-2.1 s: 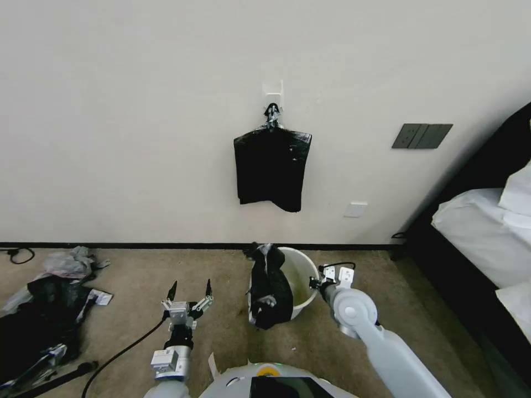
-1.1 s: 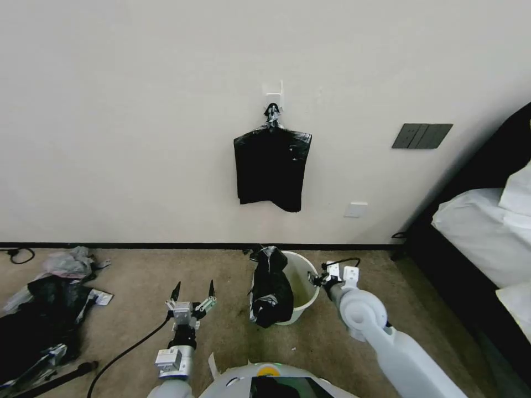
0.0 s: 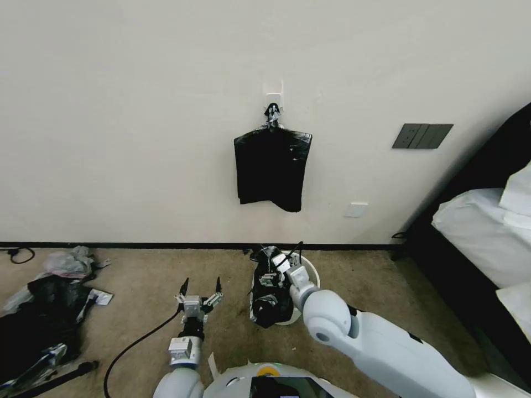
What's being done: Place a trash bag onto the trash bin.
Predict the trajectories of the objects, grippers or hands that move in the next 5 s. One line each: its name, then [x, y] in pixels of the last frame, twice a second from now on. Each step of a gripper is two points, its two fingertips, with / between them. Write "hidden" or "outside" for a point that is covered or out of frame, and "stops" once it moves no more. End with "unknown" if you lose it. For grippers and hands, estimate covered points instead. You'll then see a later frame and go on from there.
black plastic trash bag: [270, 288] [270, 288] [270, 288] [271, 288] [272, 288] [272, 287] [273, 286] [273, 284] [271, 283] [268, 269] [268, 264]
round white trash bin: [285, 288] [285, 288] [285, 288] [285, 288] [285, 288] [285, 288] [285, 288] [284, 287] [280, 284] [273, 272] [268, 273]
robot's left gripper: [189, 279]/[219, 278] [194, 277]/[223, 276] [198, 277]/[226, 277] [220, 273]/[248, 276] [241, 269]/[266, 271] [249, 274]/[272, 274] [254, 277]/[271, 277] [259, 277]/[263, 277] [257, 276]/[257, 276] [246, 266]/[247, 266] [235, 264]/[236, 264]
robot's right gripper: [283, 256]/[259, 269] [284, 262]/[264, 276] [280, 267]/[272, 272] [280, 268]/[280, 268] [284, 268]/[284, 268] [285, 267]/[285, 267] [285, 268]/[285, 268] [285, 268]/[285, 268] [286, 268]/[286, 268] [292, 248]/[292, 249] [305, 239]/[305, 239]

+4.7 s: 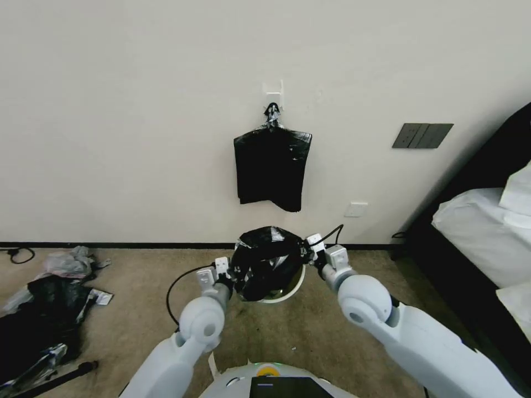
black plastic trash bag: [267, 263] [268, 265] [264, 265] [262, 260] [262, 260] [267, 275] [271, 280] [273, 282] [276, 283] [279, 283] [282, 284]
round white trash bin: [270, 268] [267, 277] [263, 276] [259, 271] [258, 270] [263, 285] [266, 291] [268, 293] [270, 295] stops
robot's left gripper: [240, 263]/[240, 263] [233, 263]/[233, 263] [231, 261]/[232, 261] [229, 261]/[229, 260] [227, 259]/[227, 259] [234, 265]/[235, 265] [237, 267]/[237, 267] [239, 268]/[239, 269] [239, 270]/[239, 270] [240, 271]/[240, 271] [243, 263]/[244, 263]
robot's right gripper: [299, 240]/[298, 240] [310, 242]/[310, 242] [304, 267]/[304, 267] [316, 256]/[303, 259] [331, 228]/[304, 243] [304, 227]/[283, 252] [300, 231]/[282, 257] [293, 232]/[281, 251] [287, 242]/[284, 246] [285, 240]/[285, 240] [294, 235]/[294, 236]

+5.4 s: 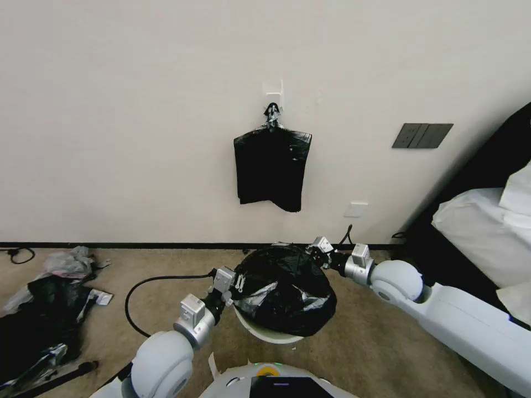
black plastic trash bag: [285, 290] [286, 299] [282, 291] [273, 280] [265, 274] [266, 278] [264, 274] [263, 269] stops
round white trash bin: [277, 299] [282, 308] [277, 301] [269, 290] [262, 283] [263, 285] [262, 280] [261, 274] [259, 269] stops
robot's left gripper: [249, 262]/[249, 262] [254, 267]/[254, 267] [249, 266]/[250, 266] [238, 263]/[238, 263] [233, 259]/[234, 259] [239, 260]/[240, 260] [241, 260]/[241, 260] [236, 257]/[236, 257] [230, 251]/[230, 251] stops
robot's right gripper: [292, 246]/[292, 246] [291, 255]/[291, 255] [301, 240]/[295, 250] [320, 217]/[300, 231] [297, 249]/[278, 269] [288, 270]/[274, 280] [285, 281]/[279, 285] [280, 280]/[280, 280] [271, 287]/[271, 288] [265, 305]/[265, 305] [262, 307]/[262, 307]

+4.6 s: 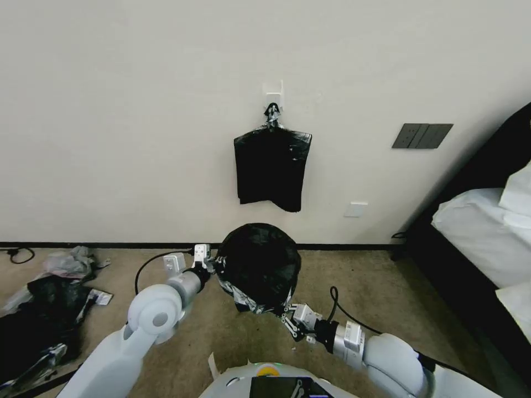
black plastic trash bag: [259, 268] [260, 268] [261, 268] [258, 267] [255, 266] [255, 267] [267, 275] [269, 274] stops
round white trash bin: [258, 265] [260, 266] [261, 268] [258, 267] [255, 267] [255, 268] [267, 276] [269, 274] stops
robot's left gripper: [228, 252]/[228, 252] [230, 255]/[230, 255] [231, 259]/[232, 259] [231, 260]/[231, 260] [225, 256]/[225, 255] [227, 259]/[227, 258] [239, 265]/[239, 265] [239, 262]/[239, 262] stops
robot's right gripper: [267, 306]/[267, 306] [263, 306]/[263, 306] [270, 304]/[270, 304] [273, 303]/[269, 308] [277, 302]/[264, 324] [285, 283]/[269, 296] [281, 272]/[278, 274] [267, 271]/[267, 271] [261, 274]/[261, 274] [262, 270]/[262, 270] [260, 269]/[260, 269]

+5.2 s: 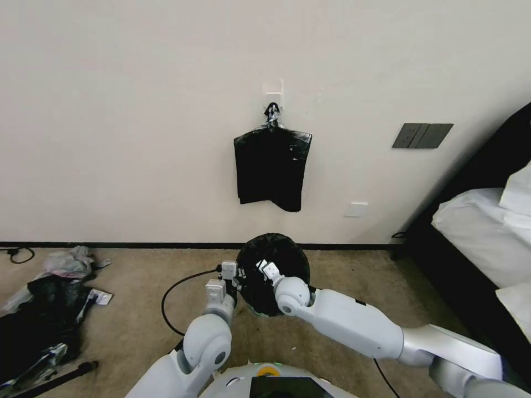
black plastic trash bag: [273, 274] [275, 277] [276, 277] [275, 276] [274, 276] [271, 279] [269, 287] [269, 296] stops
round white trash bin: [273, 275] [275, 277] [276, 277] [275, 277] [274, 276] [271, 280] [269, 287] [269, 297] stops
robot's left gripper: [241, 260]/[241, 260] [242, 261]/[243, 261] [243, 261]/[243, 261] [243, 261]/[243, 261] [242, 261]/[242, 261] [240, 264]/[240, 264] [240, 279]/[241, 279] [239, 287]/[239, 287] [230, 287]/[243, 285] [204, 259]/[230, 259] [193, 264]/[222, 267]
robot's right gripper: [261, 270]/[260, 270] [260, 271]/[260, 271] [260, 272]/[260, 272] [261, 272]/[261, 272] [260, 271]/[260, 272] [265, 266]/[254, 276] [292, 245]/[268, 260] [302, 246]/[277, 258] [308, 246]/[282, 256] [336, 241]/[308, 246] [356, 260]/[326, 261]

